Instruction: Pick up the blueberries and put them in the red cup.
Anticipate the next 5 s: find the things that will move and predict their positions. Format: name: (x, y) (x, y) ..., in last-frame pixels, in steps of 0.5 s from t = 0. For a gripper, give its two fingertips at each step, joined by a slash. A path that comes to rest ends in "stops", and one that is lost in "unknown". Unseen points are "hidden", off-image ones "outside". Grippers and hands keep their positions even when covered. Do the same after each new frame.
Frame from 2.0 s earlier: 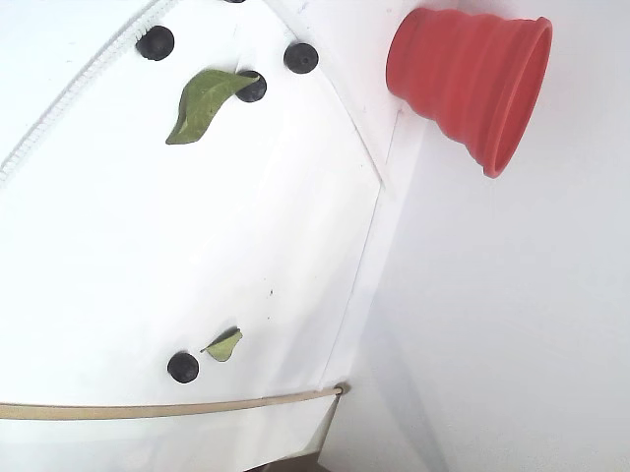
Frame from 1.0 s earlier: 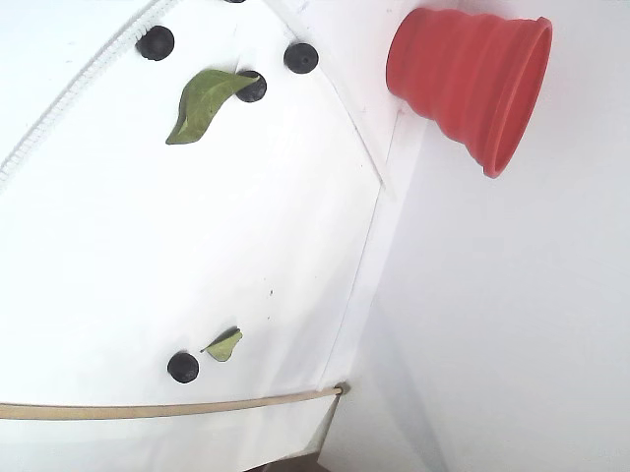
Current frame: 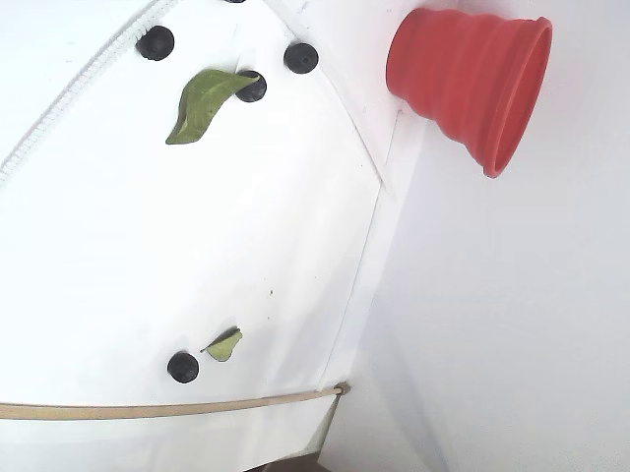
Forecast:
black gripper with pink tips: outside outside outside outside outside outside outside outside (466, 466)/(453, 470) (444, 453)/(432, 470) (409, 430)/(399, 469)

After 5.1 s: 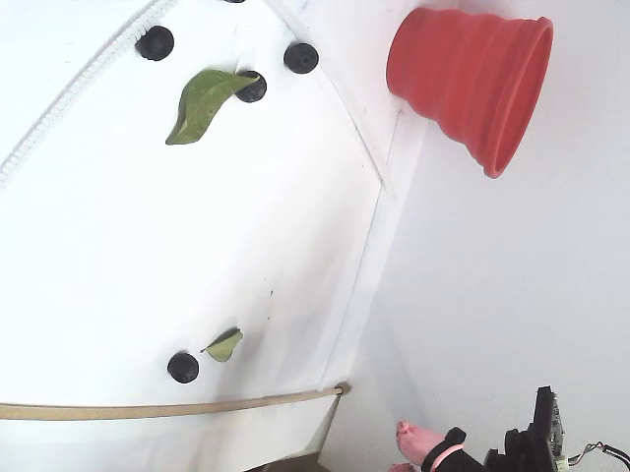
black gripper with pink tips: (402, 426)/(392, 468) (349, 410)/(347, 455) (290, 406)/(299, 449) (245, 411)/(263, 452) (222, 404)/(245, 444) (200, 395)/(228, 434) (183, 378)/(214, 417) (171, 368)/(204, 407) (163, 362)/(198, 400) (157, 356)/(193, 395) (158, 354)/(191, 390)

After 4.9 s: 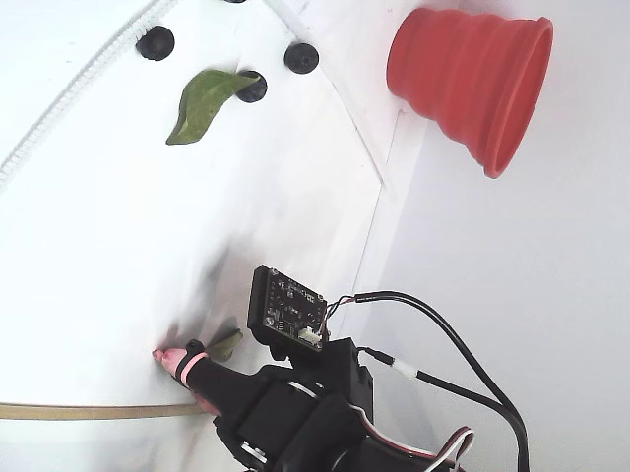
dark blueberry: hidden hidden hidden hidden hidden hidden (310, 305) (348, 270) (391, 234) (437, 199) (478, 174)
black gripper with pink tips: (157, 354)/(192, 391) (159, 354)/(189, 385) (170, 357)/(197, 383) (180, 361)/(205, 382) (210, 350)/(235, 364) (242, 334)/(270, 340) (273, 310)/(307, 309) (316, 271)/(351, 268) (359, 234)/(393, 232) (406, 198)/(439, 197) (447, 172)/(480, 172)

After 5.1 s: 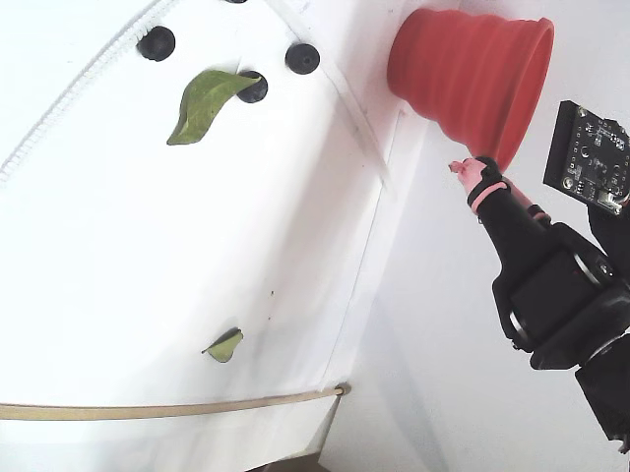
dark blueberry: (485, 169) (519, 157) (534, 150) hidden hidden hidden hidden hidden hidden hidden hidden
black gripper with pink tips: (455, 167)/(487, 168) (492, 153)/(521, 156) (509, 145)/(534, 150) (524, 134)/(544, 143) (521, 123)/(541, 134) (523, 115)/(538, 132) (512, 112)/(528, 140) (481, 119)/(500, 162) (432, 118)/(457, 168) (369, 112)/(399, 161) (297, 109)/(334, 156)

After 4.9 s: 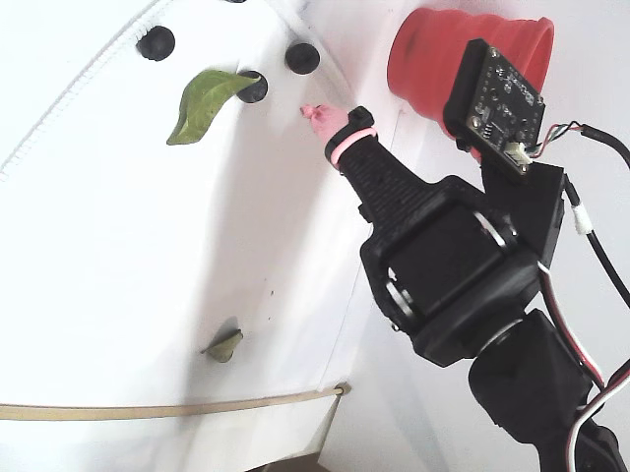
large green leaf: (204, 102) (204, 102) (206, 100) (217, 89) (226, 75) (229, 76) (220, 91) (204, 110) stops
black gripper with pink tips: (307, 111)/(345, 157) (259, 102)/(297, 147) (229, 90)/(268, 131) (223, 70)/(257, 114) (226, 57)/(252, 101) (231, 60)/(252, 97) (233, 72)/(253, 101) (250, 93)/(271, 118) (293, 107)/(314, 131) (346, 108)/(366, 132) (405, 100)/(423, 127)

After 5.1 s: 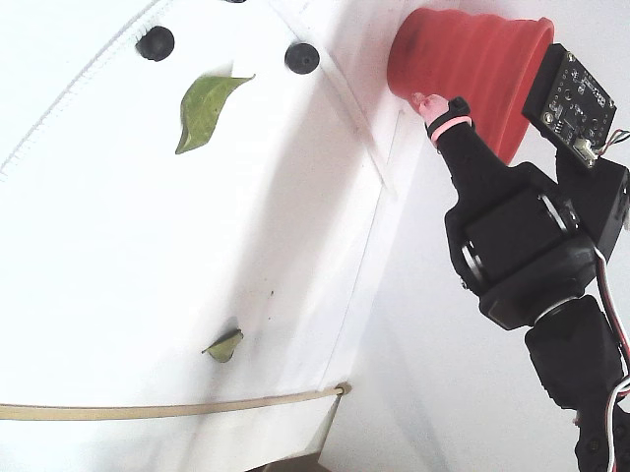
black gripper with pink tips: (417, 98)/(434, 126) (481, 96)/(493, 129) (532, 98)/(542, 136) (558, 112)/(565, 150) (543, 124)/(552, 161) (535, 117)/(545, 157) (538, 101)/(548, 150) (494, 112)/(505, 163) (455, 103)/(467, 156) (386, 100)/(406, 156) (318, 95)/(348, 154)

